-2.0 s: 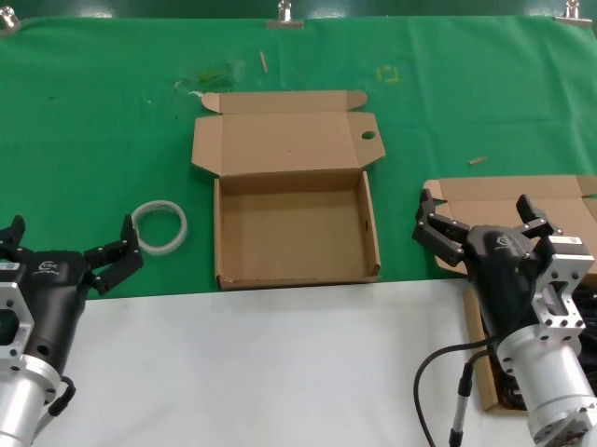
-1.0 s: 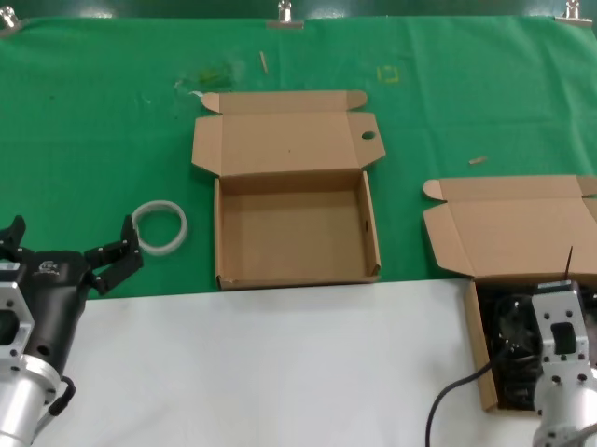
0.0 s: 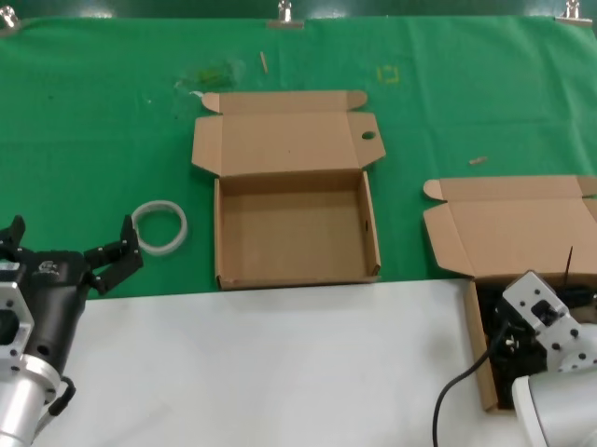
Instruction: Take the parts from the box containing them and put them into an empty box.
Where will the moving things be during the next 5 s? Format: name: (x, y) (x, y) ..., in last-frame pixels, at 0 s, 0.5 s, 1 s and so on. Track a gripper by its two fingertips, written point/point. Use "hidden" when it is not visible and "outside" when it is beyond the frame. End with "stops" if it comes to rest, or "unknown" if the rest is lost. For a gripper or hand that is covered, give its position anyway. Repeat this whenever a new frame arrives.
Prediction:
black bundled power cord with plug: (554, 309) (554, 309) (554, 309) (556, 310) (556, 315) (557, 288) (532, 218) (448, 155) (368, 118) (309, 134) (285, 167)
black bundled power cord: (547, 343) (547, 343) (547, 343) (547, 343) (547, 339) (543, 318) (518, 258) (442, 189) (364, 155) (307, 184) (291, 219)
robot's right gripper: (531, 341)/outside (533, 338)/outside (534, 341)/outside (541, 337)/(592, 298) (553, 326)/(577, 308) (561, 300)/(572, 292) (520, 228)/(530, 220) (443, 172)/(453, 163) (353, 117)/(363, 108) (303, 141)/(313, 132) (271, 167)/(281, 159)

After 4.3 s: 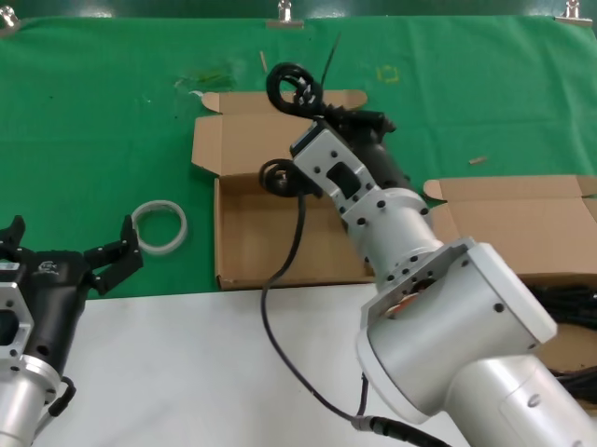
black bundled power cord with plug: (322, 118) (290, 157) (287, 175) (290, 187) (287, 193) (284, 200) stops
black bundled power cord: (314, 168) (295, 209) (290, 225) (288, 234) (285, 236) (281, 237) stops
robot's right gripper: (317, 124)/(327, 114) (283, 162)/(292, 153) (267, 175)/(277, 167) (287, 193)/(296, 185) (285, 197)/(299, 186) (279, 204)/(306, 181) (279, 204)/(336, 166) (302, 188)/(385, 155) (338, 175)/(431, 155) (379, 173)/(474, 166) (420, 186)/(515, 186)

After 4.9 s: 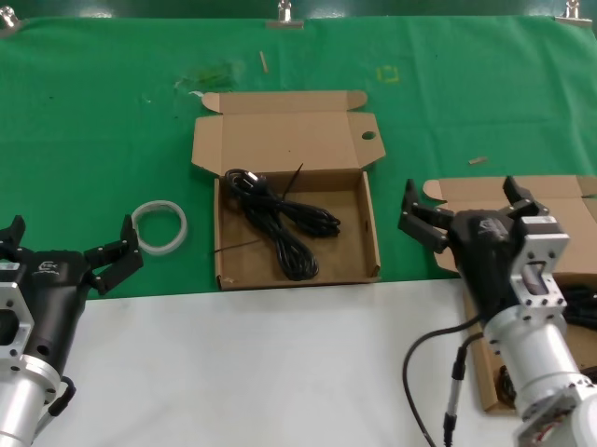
robot's right gripper: (413, 182)/(507, 181) (436, 194)/(530, 197) stops

